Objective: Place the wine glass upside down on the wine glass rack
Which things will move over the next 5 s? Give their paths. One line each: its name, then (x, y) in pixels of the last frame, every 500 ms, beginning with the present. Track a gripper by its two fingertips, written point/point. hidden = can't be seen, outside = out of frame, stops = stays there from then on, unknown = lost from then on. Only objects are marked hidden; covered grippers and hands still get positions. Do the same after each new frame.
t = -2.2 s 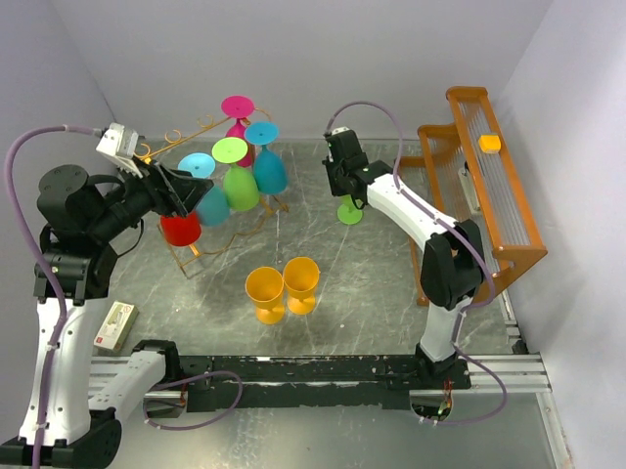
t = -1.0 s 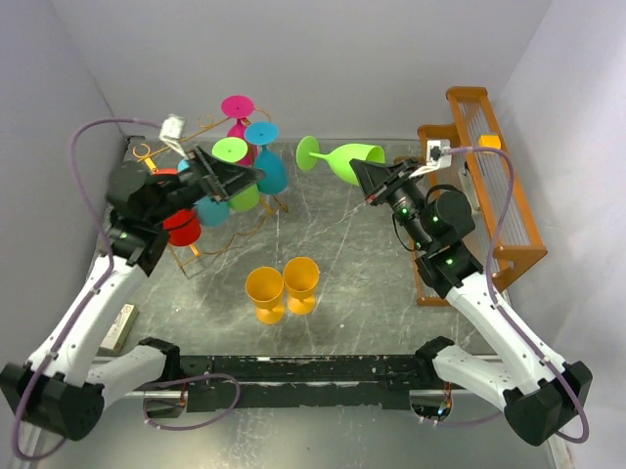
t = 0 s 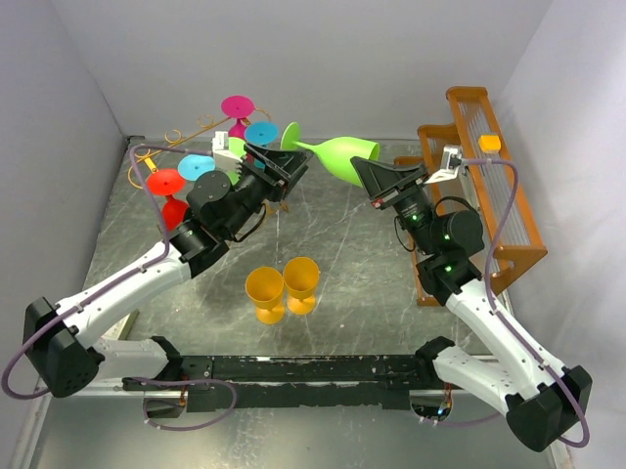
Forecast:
green wine glass: (336, 154) (331, 154) (325, 153) (318, 152) (323, 156) (325, 172) (327, 180) (330, 184) (339, 179) (339, 184) (335, 178)
robot's left gripper: (305, 165)/(311, 152) (308, 152)/(310, 146) (305, 139)/(305, 139) (297, 132)/(297, 132) (314, 137)/(314, 137) (327, 163)/(327, 163) (331, 171)/(331, 171) (329, 172)/(336, 186) (318, 195)/(327, 209) (320, 195)/(324, 196) (327, 196)/(328, 196)
robot's right gripper: (354, 156)/(355, 156) (345, 165)/(345, 165) (343, 174)/(343, 174) (350, 185)/(360, 186) (365, 174)/(378, 183) (348, 163)/(356, 172) (338, 161)/(341, 168) (338, 169)/(338, 169) (346, 166)/(346, 167) (345, 173)/(346, 174) (342, 187)/(342, 187)

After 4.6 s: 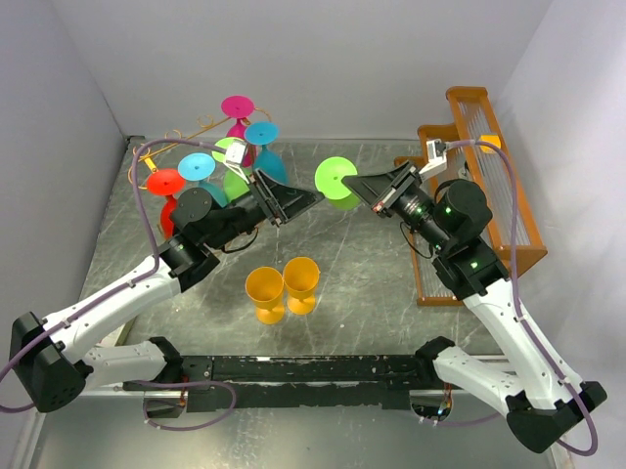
green wine glass: (339, 185) (334, 177) (320, 150) (259, 72) (201, 81) (201, 110) (201, 127) (197, 137) (204, 142) stops
robot's left gripper: (320, 194)/(323, 194) (328, 195)/(328, 195) (317, 154)/(317, 154) (250, 74)/(250, 74) (196, 80)/(196, 80) (198, 106)/(198, 106) (201, 120)/(201, 120) (197, 126)/(197, 126) (186, 127)/(190, 123) (170, 128)/(181, 124) (172, 166)/(190, 169)
robot's right gripper: (344, 177)/(345, 178) (342, 188)/(343, 189) (351, 185)/(360, 192) (358, 183)/(369, 190) (353, 189)/(365, 196) (351, 190)/(363, 198) (349, 193)/(363, 202) (351, 194)/(364, 203) (349, 194)/(362, 203) (335, 213)/(354, 216) (305, 255)/(325, 247)

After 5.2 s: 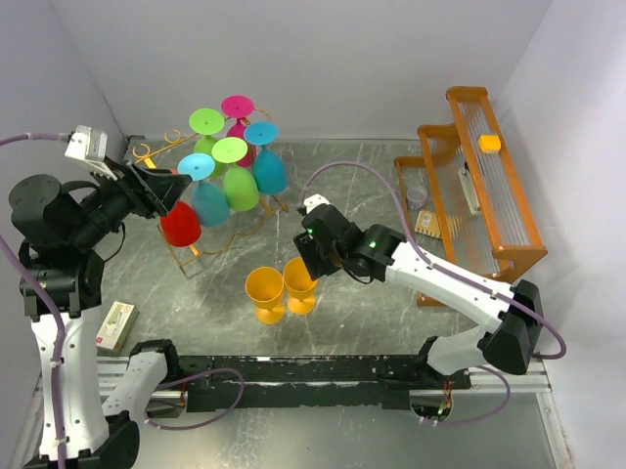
orange wine glass: (301, 284) (305, 279) (310, 247) (313, 198) (308, 169) (287, 167) (277, 166) (273, 167) (263, 167) (243, 169) (251, 188)
robot's left gripper: (170, 171)/(189, 175) (173, 174)/(191, 178) (177, 167)/(193, 173) (196, 164)/(204, 170) (271, 187)/(271, 187) (270, 159)/(265, 151) (253, 145)/(251, 142) (249, 141)/(249, 140) (242, 137)/(242, 137) (228, 143)/(228, 143) (256, 177)/(257, 178)
robot's right gripper: (308, 267)/(326, 257) (314, 270)/(317, 267) (323, 237)/(324, 237) (349, 187)/(350, 187) (340, 165)/(341, 165) (321, 162)/(322, 162) (304, 166)/(305, 166) (301, 171)/(304, 169) (312, 188)/(330, 179) (315, 160)/(333, 157) (291, 148)/(311, 148)

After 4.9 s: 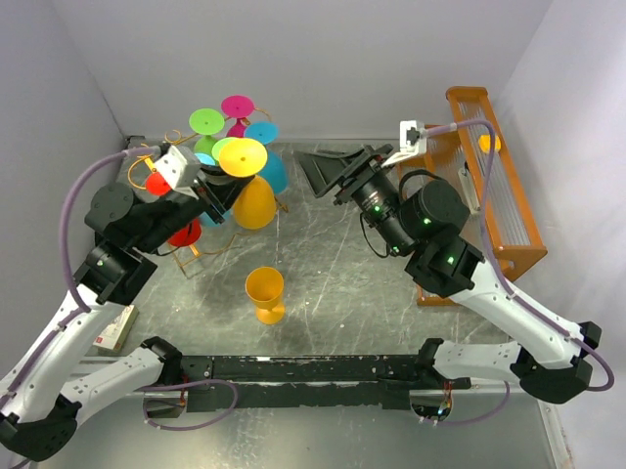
orange wine glass: (249, 187) (256, 195) (260, 201) (278, 208) (308, 217) (306, 222) (297, 223) (292, 215) (276, 145) (240, 102) (174, 83)
robot's left gripper: (251, 170)/(252, 171) (261, 186)/(262, 187) (265, 194)/(266, 195) (263, 189)/(275, 209) (272, 213)/(280, 226) (277, 216)/(286, 213) (282, 213)/(285, 211) (286, 210)/(286, 210) (271, 143)/(271, 143) (228, 91)/(228, 91) (165, 70)/(165, 70)
robot's right gripper: (297, 151)/(316, 150) (266, 174)/(288, 173) (273, 184)/(276, 186) (288, 189)/(288, 189) (318, 197)/(318, 198) (310, 207)/(311, 208) (302, 210)/(303, 210) (300, 209)/(305, 213) (320, 204)/(330, 206) (318, 203)/(330, 202) (315, 202)/(327, 201)

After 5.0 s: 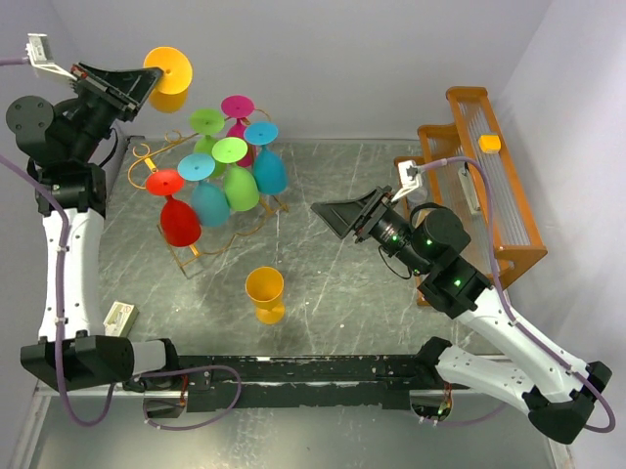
orange wine glass: (168, 81) (169, 107) (170, 132) (174, 149) (177, 163) stops
orange wine glass: (266, 293) (266, 293) (266, 293) (266, 293) (266, 293) (266, 293) (269, 292) (274, 289) (274, 288) (278, 278) (292, 239)
robot's left gripper: (160, 70)/(160, 70) (160, 100)/(160, 100) (165, 119)/(165, 119) (169, 130)/(169, 130) (162, 141)/(166, 134) (152, 147)/(161, 136) (149, 154)/(167, 154) (176, 186)/(195, 197) (176, 187)/(196, 200) (176, 185)/(198, 199) (190, 179)/(206, 190)
robot's right gripper: (314, 203)/(326, 202) (305, 206)/(317, 203) (301, 207)/(313, 205) (301, 207)/(313, 205) (299, 205)/(311, 203) (291, 219)/(307, 216) (269, 258)/(290, 249) (279, 283)/(294, 275) (285, 278)/(288, 276) (291, 263)/(292, 262) (317, 233)/(318, 233)

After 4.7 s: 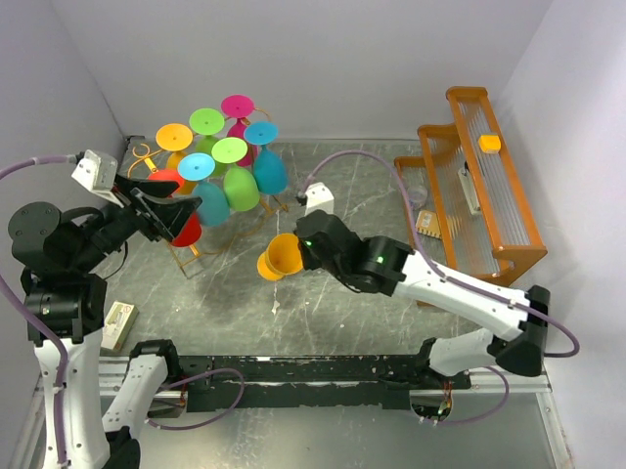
orange wine glass: (282, 256) (302, 224) (311, 192) (303, 174) (297, 172) (295, 171) (288, 176) (278, 191) (275, 200) (280, 204) (299, 208)
robot's left gripper: (178, 183)/(199, 196) (199, 178)/(211, 184) (246, 182)/(252, 183) (269, 184)/(268, 173) (277, 160)/(276, 155) (284, 141)/(284, 141) (271, 143)/(271, 143) (284, 175)/(284, 175) (280, 187)/(280, 187) (280, 194)/(280, 194) (273, 190)/(284, 214)
robot's right gripper: (300, 245)/(301, 245) (329, 220)/(330, 220) (344, 193)/(345, 193) (337, 177)/(338, 177) (325, 186)/(325, 186) (322, 199)/(328, 198) (328, 218)/(350, 211) (313, 187)/(334, 188) (297, 186)/(314, 188) (285, 184)/(294, 189) (299, 185)/(300, 186)

